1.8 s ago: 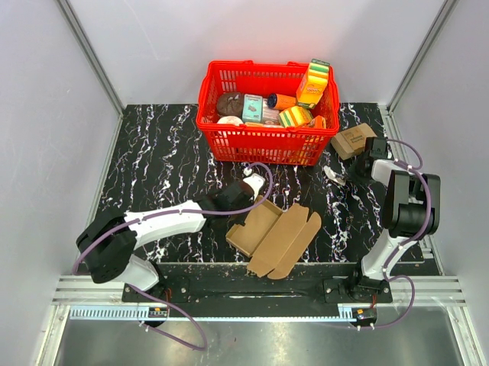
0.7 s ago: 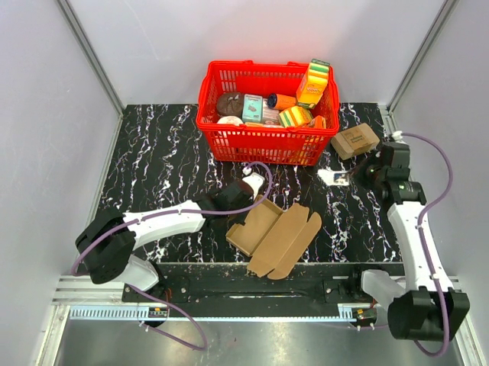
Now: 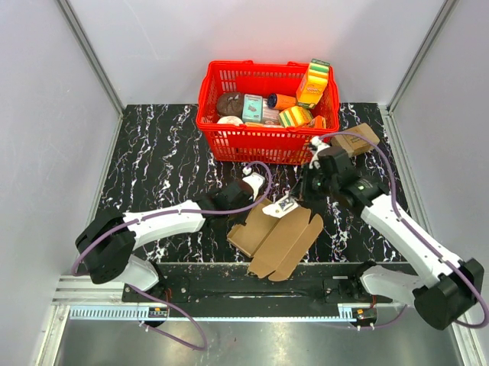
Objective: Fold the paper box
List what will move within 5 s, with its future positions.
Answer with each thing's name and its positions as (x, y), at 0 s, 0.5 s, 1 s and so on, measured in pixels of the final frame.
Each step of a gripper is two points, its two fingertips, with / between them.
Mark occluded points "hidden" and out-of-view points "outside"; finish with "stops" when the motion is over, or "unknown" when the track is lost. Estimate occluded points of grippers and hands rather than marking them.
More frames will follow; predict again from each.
brown cardboard mailer box: (276, 238) (278, 238) (279, 235) (279, 233) (278, 232) (278, 232) (281, 229) (289, 214) (291, 202) (292, 209) (292, 213)
small white plastic packet: (280, 207) (270, 222) (269, 223) (269, 222) (270, 222) (270, 222) (268, 222) (277, 214) (280, 220) (287, 231) (291, 236)
left gripper: (241, 220)/(246, 224) (244, 220)/(248, 224) (247, 220)/(251, 224) (248, 220)/(252, 224) (249, 220)/(253, 224) (249, 220)/(254, 224) (251, 216)/(255, 222) (252, 195)/(249, 209) (237, 197)/(233, 215) (237, 209)/(226, 227) (243, 216)/(228, 235)
right gripper: (292, 197)/(295, 201) (277, 203)/(289, 210) (302, 201)/(309, 213) (307, 216)/(315, 227) (306, 225)/(314, 233) (304, 226)/(311, 233) (306, 219)/(311, 225) (306, 199)/(309, 205) (304, 191)/(309, 196) (300, 191)/(305, 195) (296, 193)/(303, 196)

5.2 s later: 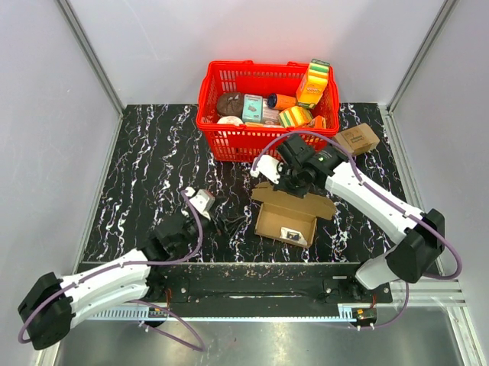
brown cardboard mailer box: (291, 213) (290, 214) (288, 213) (287, 213) (287, 213) (287, 213) (287, 212) (282, 212) (279, 209) (275, 206) (274, 204)
small white plastic packet: (293, 236) (295, 236) (292, 235) (290, 235) (290, 235) (289, 236) (290, 237) (287, 236) (284, 233) (281, 230) (279, 229)
left gripper: (245, 217)/(230, 237) (254, 213)/(238, 233) (249, 194)/(257, 209) (254, 191)/(259, 203) (260, 191)/(260, 199) (262, 190)/(260, 198) (260, 191)/(259, 199) (256, 191)/(255, 199) (253, 187)/(252, 196) (250, 185)/(250, 193) (248, 183)/(249, 191)
right gripper: (295, 194)/(302, 197) (294, 194)/(301, 197) (295, 194)/(302, 197) (295, 194)/(302, 197) (295, 194)/(302, 197) (293, 193)/(301, 198) (287, 179)/(299, 191) (315, 189)/(318, 202) (314, 197)/(316, 209) (309, 195)/(313, 208) (307, 196)/(311, 207)

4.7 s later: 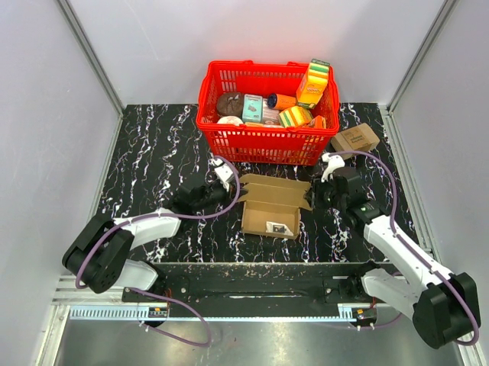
brown cardboard mailer box: (274, 205) (274, 204) (274, 203) (274, 202) (275, 197) (275, 196) (277, 200) (280, 205) (282, 209) (282, 213) (281, 215)
small white plastic packet: (279, 229) (278, 229) (278, 229) (279, 228) (283, 218) (283, 214) (285, 217) (286, 220) (287, 223) stops
left gripper: (248, 184)/(248, 192) (248, 183)/(249, 191) (248, 182)/(249, 189) (249, 188)/(249, 196) (249, 201)/(251, 208) (250, 208)/(254, 215) (252, 211)/(257, 217) (254, 213)/(260, 217) (254, 216)/(262, 218) (254, 219)/(262, 220) (251, 221)/(260, 222)
right gripper: (307, 195)/(312, 207) (306, 196)/(311, 207) (305, 197)/(310, 207) (305, 197)/(310, 207) (303, 188)/(306, 200) (302, 187)/(305, 198) (303, 191)/(305, 203) (304, 196)/(305, 209) (305, 201)/(306, 215) (304, 204)/(306, 219) (304, 206)/(305, 222)

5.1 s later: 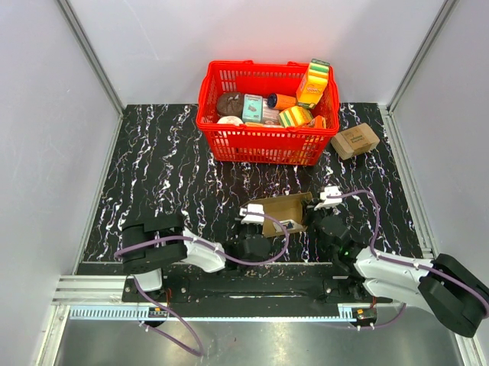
left gripper: (251, 222)/(259, 223) (243, 223)/(263, 227) (233, 220)/(271, 231) (233, 218)/(278, 228) (234, 219)/(278, 232) (241, 223)/(275, 238) (248, 227)/(272, 244) (259, 213)/(267, 231) (274, 195)/(264, 213) (283, 199)/(267, 215) (287, 208)/(269, 222)

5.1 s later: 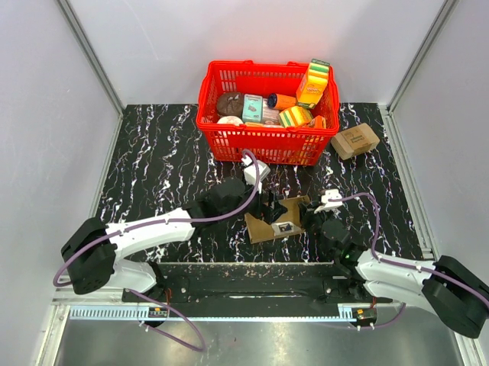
left gripper: (287, 210)/(270, 224) (289, 218)/(272, 232) (290, 222)/(274, 235) (293, 231)/(277, 243) (293, 237)/(278, 250) (289, 233)/(274, 248) (285, 230)/(270, 247) (268, 233)/(258, 249) (265, 235)/(258, 249) (267, 234)/(260, 249) (266, 224)/(258, 238)
right gripper: (300, 206)/(303, 224) (301, 205)/(304, 225) (307, 198)/(311, 224) (310, 196)/(316, 223) (308, 196)/(314, 222) (302, 199)/(307, 221) (296, 201)/(300, 219) (295, 202)/(299, 217) (291, 205)/(301, 215) (292, 207)/(301, 217) (288, 211)/(299, 219)

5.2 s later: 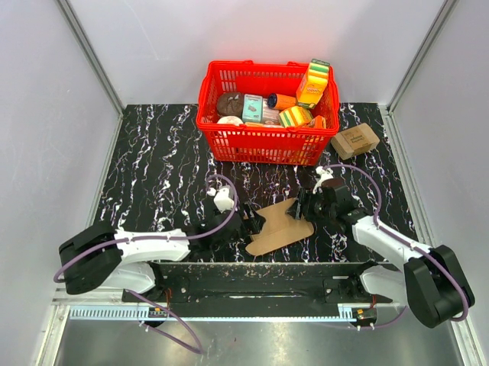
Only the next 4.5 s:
brown cardboard mailer box: (278, 226) (268, 223) (265, 217) stops
left gripper: (265, 220)/(257, 234) (258, 209)/(249, 223) (259, 199)/(251, 211) (257, 199)/(250, 212) (242, 192)/(233, 213) (237, 201)/(231, 217) (241, 217)/(231, 234) (249, 227)/(241, 241) (250, 229)/(242, 243) (253, 230)/(245, 243)
right gripper: (287, 211)/(298, 220) (282, 212)/(296, 220) (280, 212)/(295, 222) (282, 208)/(294, 222) (304, 188)/(296, 209) (305, 185)/(299, 204) (301, 194)/(297, 211) (288, 217)/(296, 226) (283, 223)/(295, 230) (280, 225)/(293, 232)

